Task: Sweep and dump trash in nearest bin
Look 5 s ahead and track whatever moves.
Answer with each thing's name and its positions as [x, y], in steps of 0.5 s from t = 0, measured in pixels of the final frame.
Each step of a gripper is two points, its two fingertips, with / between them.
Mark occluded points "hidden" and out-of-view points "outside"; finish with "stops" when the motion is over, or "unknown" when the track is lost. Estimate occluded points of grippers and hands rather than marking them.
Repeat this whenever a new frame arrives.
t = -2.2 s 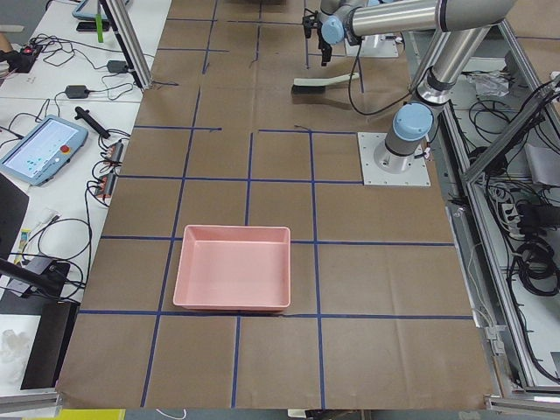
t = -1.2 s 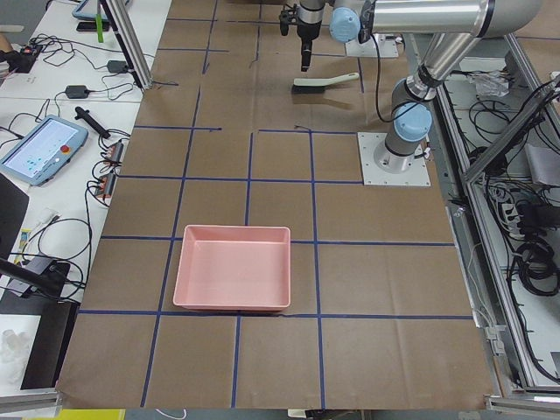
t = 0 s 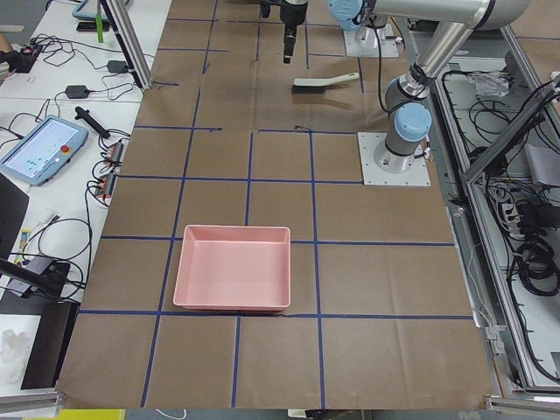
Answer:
robot's left gripper: [285, 66]/[287, 48] [285, 66]/[286, 48] [284, 66]/[286, 49] [285, 69]/[286, 51] [276, 70]/[278, 53] [272, 70]/[273, 53] [274, 69]/[275, 52] stops

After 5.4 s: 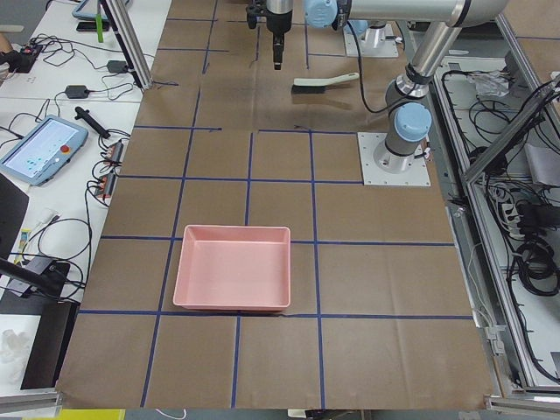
pale green dustpan: hidden hidden hidden hidden hidden hidden hidden hidden hidden [229, 2] [229, 25]
robot's right gripper: outside outside outside outside outside outside outside outside outside outside [257, 15]/[255, 10]

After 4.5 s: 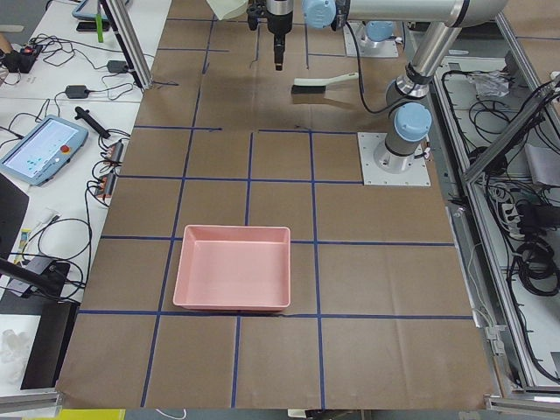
pale green dustpan: [229, 2] [229, 27] [229, 52] [229, 72] [226, 80] stops
robot's right gripper: outside [257, 17]/[255, 12] [256, 48]/[255, 43] [257, 71]/[257, 66] [254, 79]/[254, 74] [251, 80]/[251, 75] [250, 80]/[250, 75] [248, 82]/[248, 73] [245, 76]/[246, 62] [251, 56]/[251, 42] [260, 26]/[259, 13]

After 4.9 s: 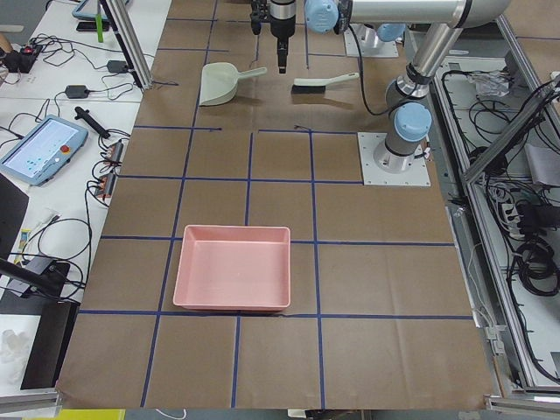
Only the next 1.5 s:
robot's left gripper: [283, 74]/[284, 57] [281, 74]/[282, 57] [279, 69]/[279, 50] [274, 67]/[277, 49]
robot's right gripper: [258, 29]/[258, 17] [267, 2]/outside outside outside

